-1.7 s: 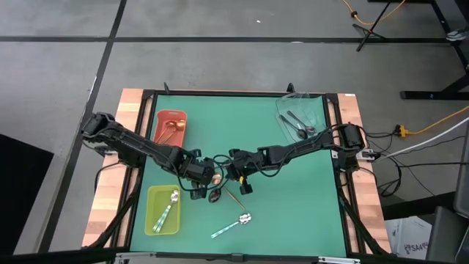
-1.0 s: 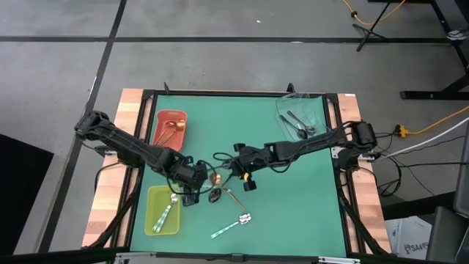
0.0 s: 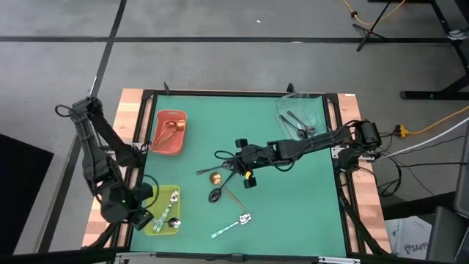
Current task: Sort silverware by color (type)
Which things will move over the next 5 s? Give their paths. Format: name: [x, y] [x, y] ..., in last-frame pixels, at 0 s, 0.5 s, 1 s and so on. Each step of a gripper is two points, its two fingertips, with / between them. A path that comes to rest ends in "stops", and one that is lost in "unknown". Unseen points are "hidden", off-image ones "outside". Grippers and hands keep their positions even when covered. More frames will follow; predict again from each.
silver spoon with green patterned handle: [160, 221] [153, 204] [157, 202] [161, 204] [164, 207] [166, 210] [168, 213] stops
robot's left gripper: [143, 226]/[144, 226] [138, 209]/[139, 209] [147, 207]/[148, 208] [150, 211]/[151, 212] [150, 213]/[152, 214] [149, 212]/[153, 215] [149, 211]/[155, 215] [149, 211]/[155, 215] [154, 212]/[160, 216] [156, 212]/[162, 216] [159, 210]/[165, 214]
robot's right gripper: [230, 169]/[229, 164] [230, 169]/[229, 164] [230, 169]/[229, 164] [230, 169]/[229, 164] [230, 169]/[229, 164] [230, 169]/[229, 164] [230, 169]/[229, 164] [230, 172]/[229, 167] [231, 179]/[229, 174] stops

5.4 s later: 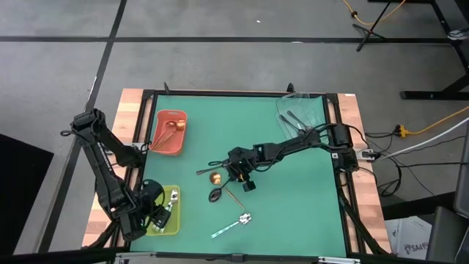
robot's left gripper: [159, 210]/[165, 214] [160, 210]/[166, 214] [172, 202]/[177, 205] [184, 187]/[189, 190] [189, 178]/[195, 181] [192, 171]/[198, 174] [205, 169]/[211, 174] [213, 176]/[218, 182] [213, 178]/[217, 184] [212, 180]/[216, 185] [214, 182]/[214, 182]

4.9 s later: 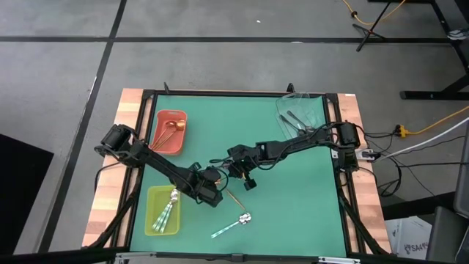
large black spoon: [222, 181] [222, 181] [228, 176] [243, 162] [248, 140] [254, 136] [259, 138] [260, 138] [261, 138] [263, 136] [277, 127]
robot's left gripper: [214, 182]/[214, 183] [214, 182]/[214, 182] [216, 182]/[216, 182] [234, 172]/[234, 172] [243, 150]/[243, 150] [249, 142]/[249, 142] [252, 142]/[252, 142] [252, 142]/[252, 142] [252, 141]/[252, 141] [253, 139]/[257, 143] [253, 139]/[257, 144]
robot's right gripper: [229, 176]/[229, 176] [229, 176]/[229, 175] [234, 169]/[233, 165] [251, 149]/[250, 144] [267, 135]/[268, 130] [258, 140]/[259, 135] [254, 142]/[255, 137] [253, 140]/[254, 138] [254, 139]/[254, 139] [254, 138]/[254, 138] [264, 128]/[264, 128]

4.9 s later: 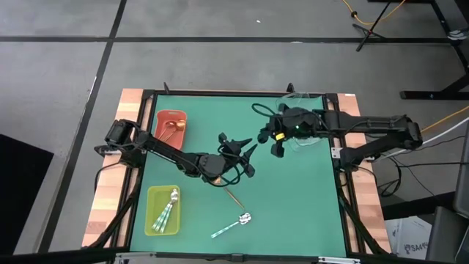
large black spoon: [273, 131] [291, 115] [300, 103] [302, 98] [301, 104] [299, 115] [298, 119] [297, 121] [297, 123] stops
robot's right gripper: [261, 132]/[261, 131] [277, 116]/[277, 116] [291, 108]/[291, 108] [304, 111]/[304, 111] [302, 120]/[302, 120] [302, 125]/[302, 125] [298, 123]/[298, 123] stops

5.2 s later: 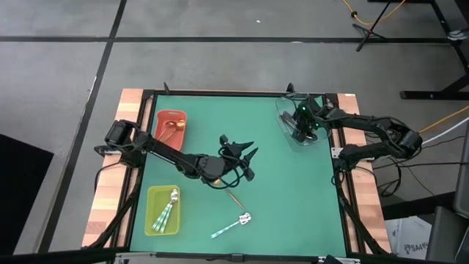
robot's left gripper: [254, 143]/[258, 147] [253, 144]/[257, 149] [255, 151]/[259, 156] [235, 183]/[240, 183] [223, 187]/[229, 186] [225, 190]/[230, 189] [221, 189]/[226, 187] [222, 186]/[227, 184] [223, 188]/[228, 186] [224, 187]/[226, 186] [224, 186]/[224, 186]
robot's right gripper: [297, 126]/[298, 123] [297, 126]/[298, 123] [297, 126]/[298, 123] [297, 126]/[298, 123] [297, 126]/[298, 123] [297, 126]/[298, 123] [299, 121]/[300, 119] [298, 116]/[299, 114] [295, 111]/[297, 108] stops

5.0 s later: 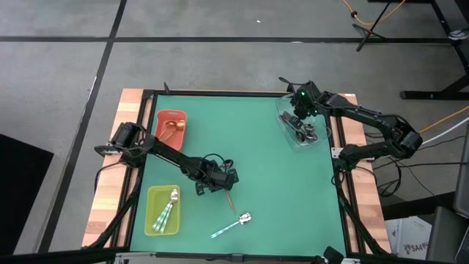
copper spoon: [226, 191] [227, 193] [232, 192] [231, 187] [213, 165] [202, 155] [200, 142] [183, 138] [171, 135] [169, 135] [167, 135]
robot's left gripper: [224, 186]/[224, 186] [226, 187]/[226, 187] [234, 186]/[234, 186] [234, 178]/[234, 178] [217, 160]/[217, 160] [205, 152]/[205, 152] [204, 138]/[204, 138] [201, 125]/[201, 125] [172, 131]/[172, 131] [166, 135]/[167, 135] [172, 129]/[173, 129]

